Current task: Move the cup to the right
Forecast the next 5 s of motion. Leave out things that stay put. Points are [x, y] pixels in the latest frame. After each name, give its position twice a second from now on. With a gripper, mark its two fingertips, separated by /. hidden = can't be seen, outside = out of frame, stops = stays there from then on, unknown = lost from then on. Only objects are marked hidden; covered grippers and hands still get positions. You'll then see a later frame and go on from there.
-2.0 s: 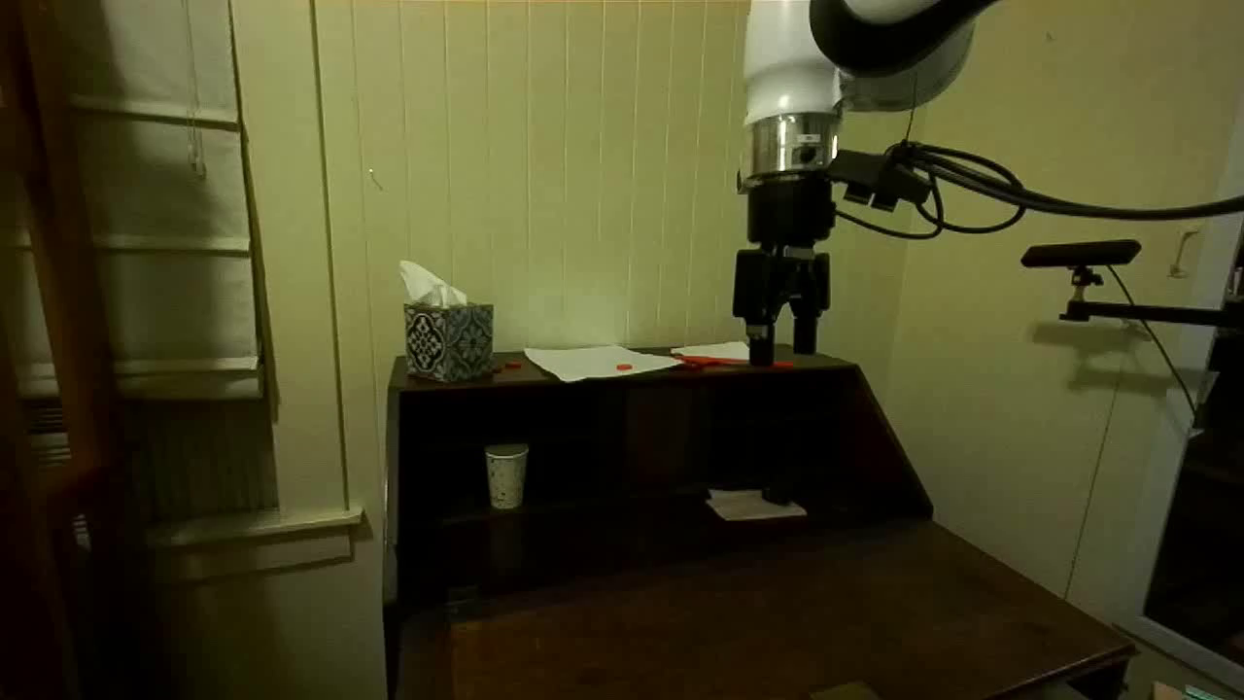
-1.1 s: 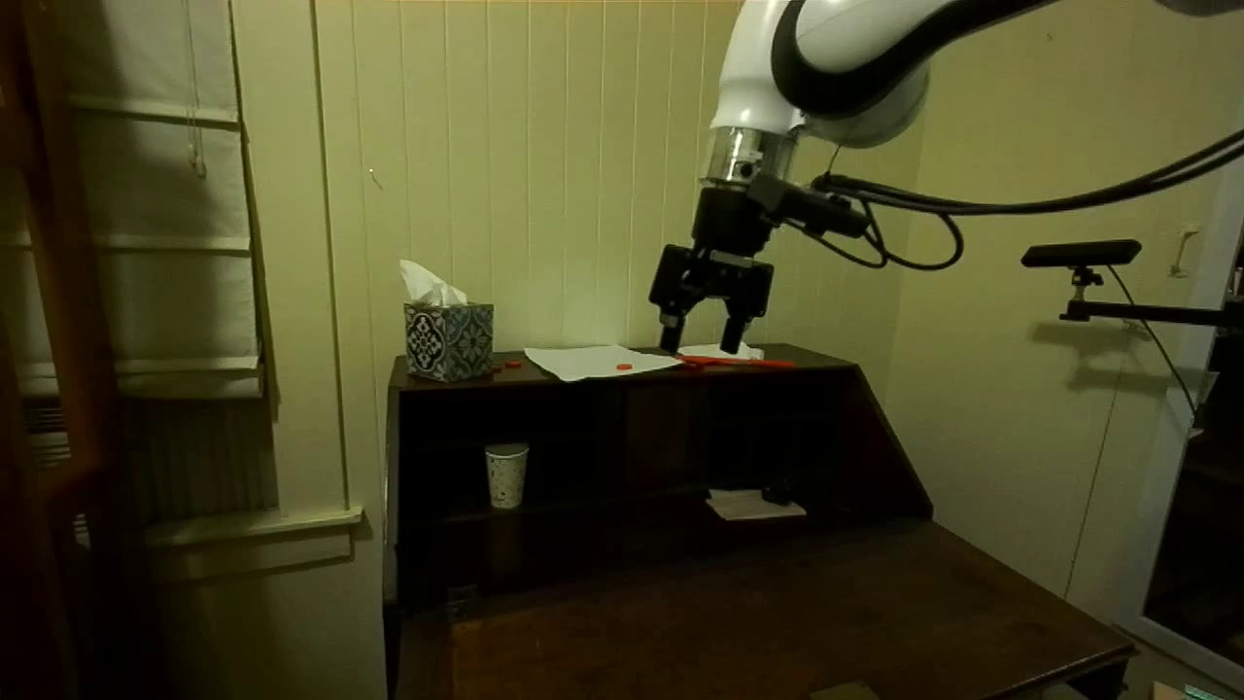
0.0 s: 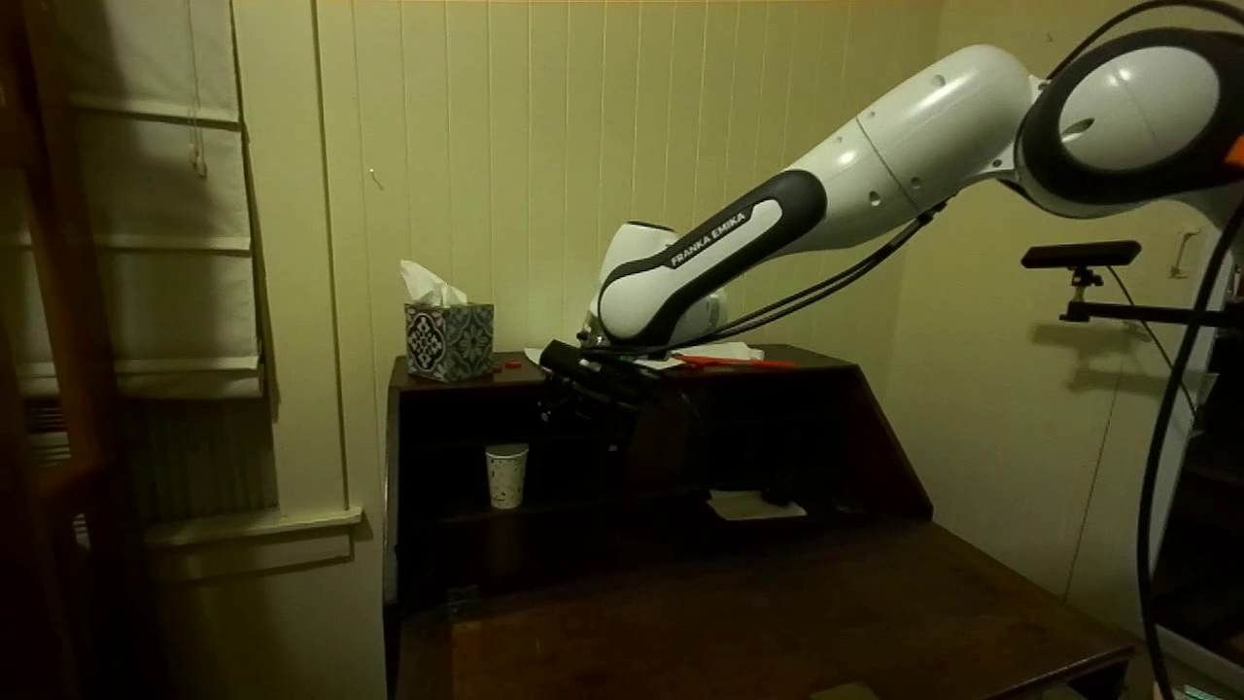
gripper: [601, 458]/[551, 435] [591, 461]/[542, 437] [592, 461]/[543, 438] [586, 476]/[540, 451] [560, 484]/[521, 454] [547, 481]/[514, 448] [543, 487]/[512, 453] [539, 487]/[509, 453] [543, 496]/[514, 461] [540, 503]/[512, 470] [531, 493]/[518, 477]

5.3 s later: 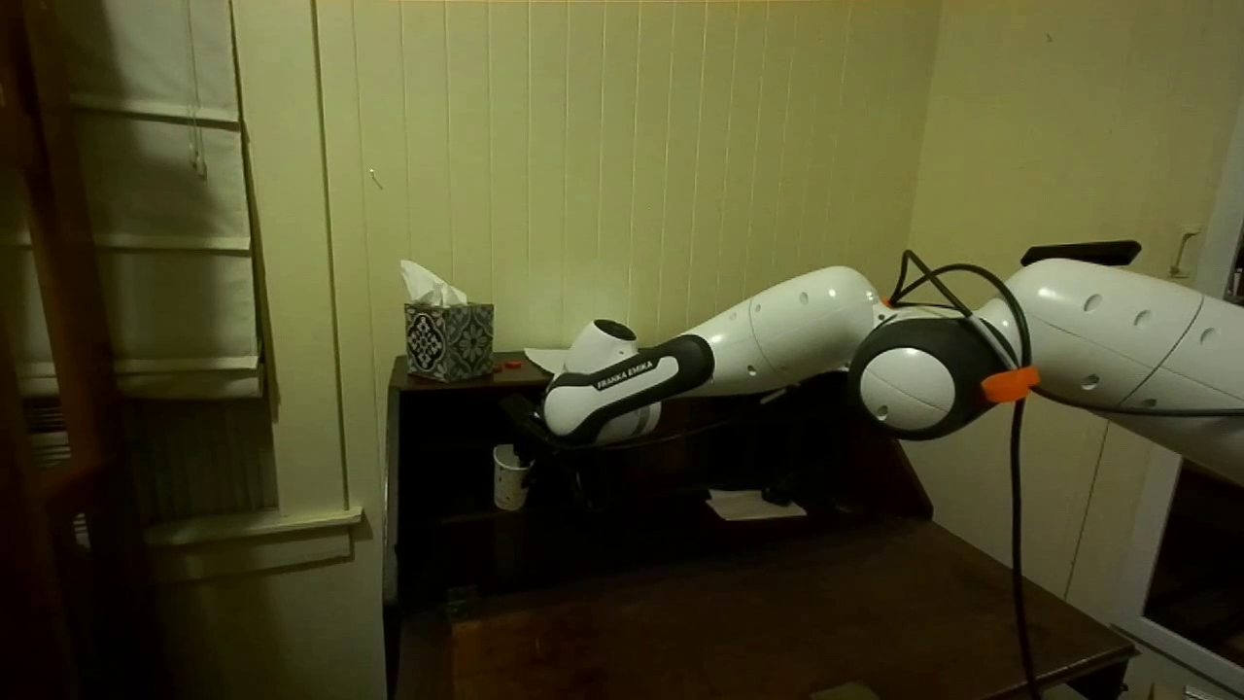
white patterned paper cup: [511, 476] [503, 482] [501, 484] [517, 483] [532, 481] [554, 478] [603, 469] [651, 459] [665, 465] [694, 460] [721, 469]
gripper: [526, 484]/[521, 477] [521, 483]/[514, 476] [521, 482]/[519, 480] [527, 485]/[526, 484] [553, 485]/[552, 485] [569, 459]/[567, 459] [586, 455]/[585, 455] [656, 435]/[656, 435] [673, 447]/[672, 447] [699, 443]/[698, 442] [728, 454]/[728, 454]

